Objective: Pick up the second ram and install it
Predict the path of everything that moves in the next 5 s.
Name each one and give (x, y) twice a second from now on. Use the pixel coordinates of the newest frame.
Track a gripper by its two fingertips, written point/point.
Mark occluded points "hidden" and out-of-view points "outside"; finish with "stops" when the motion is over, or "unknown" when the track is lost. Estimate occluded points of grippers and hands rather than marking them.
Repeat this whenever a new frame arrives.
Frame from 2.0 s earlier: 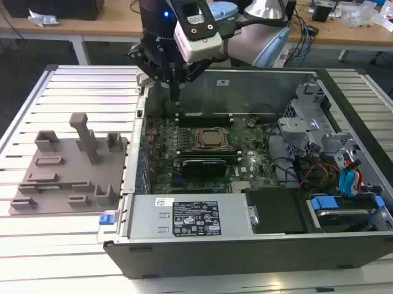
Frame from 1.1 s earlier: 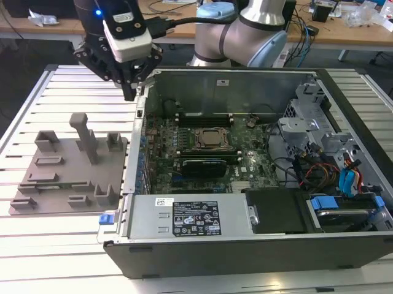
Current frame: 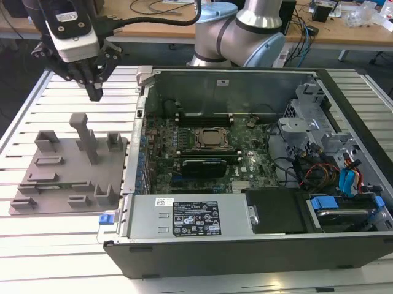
black robot gripper: (93, 100)/(98, 100) (79, 100)/(83, 100) (66, 101)/(70, 100) (55, 103)/(59, 102) (47, 108)/(50, 107) (42, 119)/(47, 118) (37, 126)/(41, 125) (33, 130)/(37, 129) stops

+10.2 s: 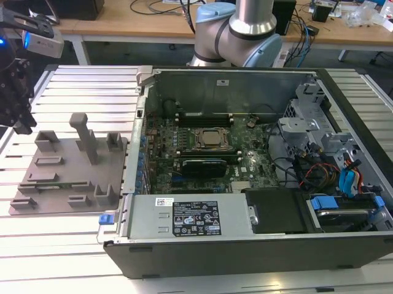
black robot gripper: (28, 134)/(33, 126) (31, 142)/(36, 133) (34, 150)/(39, 141) (37, 157)/(42, 149) (42, 162)/(46, 154) (47, 169)/(50, 160) (51, 175)/(55, 167) (52, 180)/(56, 171) (54, 183)/(57, 175) (55, 186)/(58, 178) (56, 187)/(58, 181)

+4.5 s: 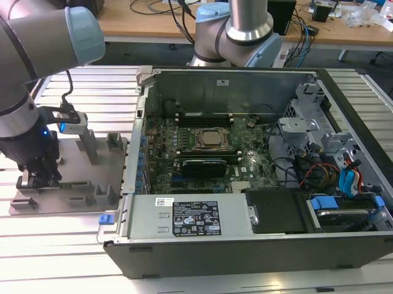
green RAM stick: (55, 186) (55, 185) (56, 185) (56, 184) (56, 184) (50, 177) (43, 169) (39, 164) (34, 156) (27, 146) (20, 136)
black robot gripper: (55, 186)/(58, 178) (56, 187)/(58, 181) (56, 186)/(58, 182) (56, 185)/(57, 182) (56, 184)/(57, 182) (51, 177)/(52, 175) (45, 170)/(46, 167) (42, 164)/(42, 162) (36, 157)/(37, 154) (29, 147)/(29, 145) (21, 137)/(22, 135)

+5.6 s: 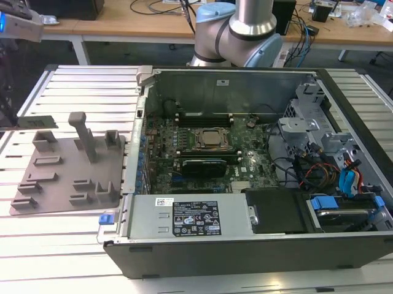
green RAM stick: (11, 123) (7, 113) (4, 103) (0, 92) (21, 94) (42, 96) (68, 96) (95, 97) (121, 97) (146, 101) (170, 106)
black robot gripper: (12, 124)/(12, 122) outside outside outside outside (42, 99)/(42, 96) (68, 99)/(69, 96) (95, 99)/(96, 96) (122, 99)/(122, 96) (146, 104)/(147, 101) (171, 108)/(172, 105)

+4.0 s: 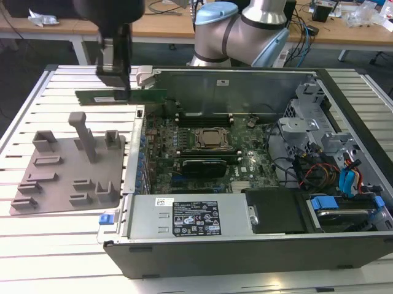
green RAM stick: (121, 97) (146, 101) (170, 106) (195, 110) (219, 115) (219, 116) (219, 118) (217, 124) (216, 130) (215, 133) (214, 137)
black robot gripper: (122, 99)/(122, 96) (146, 104)/(147, 101) (171, 108)/(172, 105) (196, 112)/(196, 109) (221, 116)/(221, 114) (221, 117)/(221, 115) (220, 119)/(220, 117) (219, 126)/(219, 123) (218, 131)/(218, 128) (217, 134)/(217, 132) (216, 138)/(216, 136)

